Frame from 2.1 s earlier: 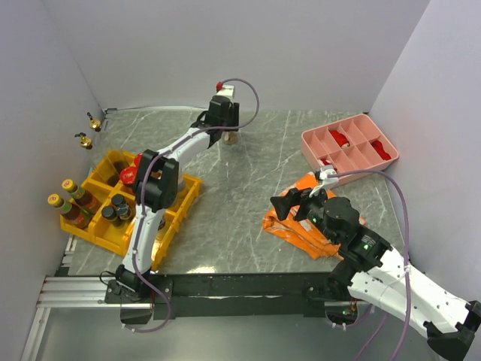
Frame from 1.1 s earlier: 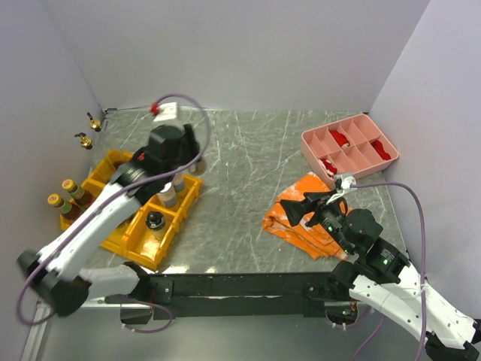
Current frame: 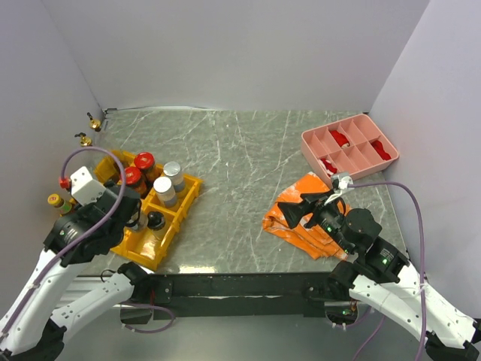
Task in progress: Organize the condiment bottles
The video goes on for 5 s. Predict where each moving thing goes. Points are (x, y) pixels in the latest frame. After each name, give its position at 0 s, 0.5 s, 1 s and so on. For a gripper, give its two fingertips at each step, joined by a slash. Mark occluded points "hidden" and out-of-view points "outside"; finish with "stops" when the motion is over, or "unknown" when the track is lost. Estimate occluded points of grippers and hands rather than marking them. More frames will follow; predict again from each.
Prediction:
robot's left gripper: (112, 212)/(128, 199) (106, 214)/(120, 199) (116, 214)/(129, 200) (112, 218)/(123, 203) (106, 215)/(118, 200) (116, 220)/(128, 206) (116, 222)/(126, 207) (121, 225)/(134, 211) (126, 230)/(138, 215) (129, 234)/(143, 221) (129, 231)/(142, 218)
robot's right gripper: (279, 202)/(300, 194) (280, 202)/(301, 194) (282, 202)/(304, 194) (283, 202)/(305, 194) (282, 202)/(305, 194) (284, 201)/(307, 193) (284, 200)/(307, 193) (283, 201)/(305, 194) (282, 201)/(304, 194) (283, 202)/(305, 194) (267, 209)/(288, 200)

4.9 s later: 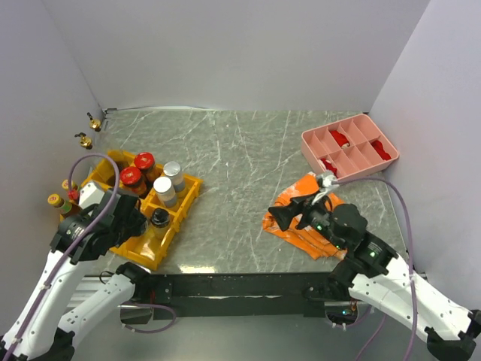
black-capped spice jar: (138, 225) (138, 226) (129, 200) (189, 191) (215, 198) (221, 213) (221, 213) (221, 213) (221, 213) (200, 214) (160, 215)
robot's left gripper: (128, 231)/(142, 217) (129, 232)/(143, 219) (118, 207)/(133, 194) (159, 169)/(175, 161) (212, 199)/(229, 199) (213, 207)/(229, 209) (206, 193)/(232, 193) (134, 154)/(157, 148) (109, 176)/(133, 173) (100, 184)/(125, 182) (73, 188)/(92, 189)
robot's right gripper: (270, 207)/(290, 198) (270, 208)/(290, 199) (266, 210)/(285, 201) (269, 209)/(289, 200) (271, 207)/(292, 200) (267, 207)/(289, 201) (255, 207)/(276, 200) (217, 205)/(238, 193) (211, 215)/(231, 202) (206, 211)/(223, 199) (138, 217)/(154, 197)

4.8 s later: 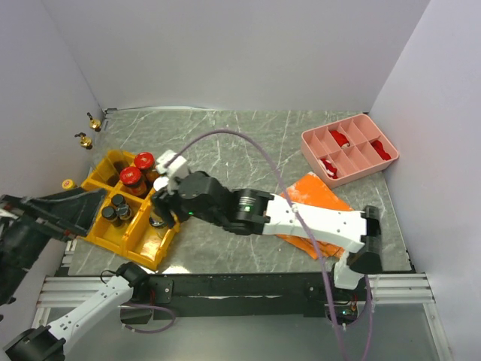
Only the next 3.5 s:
black-capped spice jar: (160, 215) hidden hidden hidden hidden hidden (146, 244) (146, 244)
robot's left gripper: (84, 186)/(106, 187) (50, 194)/(62, 200) (46, 198)/(56, 205) (33, 202)/(38, 211) (35, 197)/(41, 207) (101, 166)/(122, 166) (190, 173)/(210, 176) (207, 183)/(223, 192)
robot's right gripper: (156, 209)/(174, 191) (127, 238)/(140, 218) (128, 240)/(138, 219) (134, 245)/(144, 224) (134, 245)/(146, 220) (166, 229)/(187, 202) (264, 212)/(286, 202) (278, 204)/(303, 201)

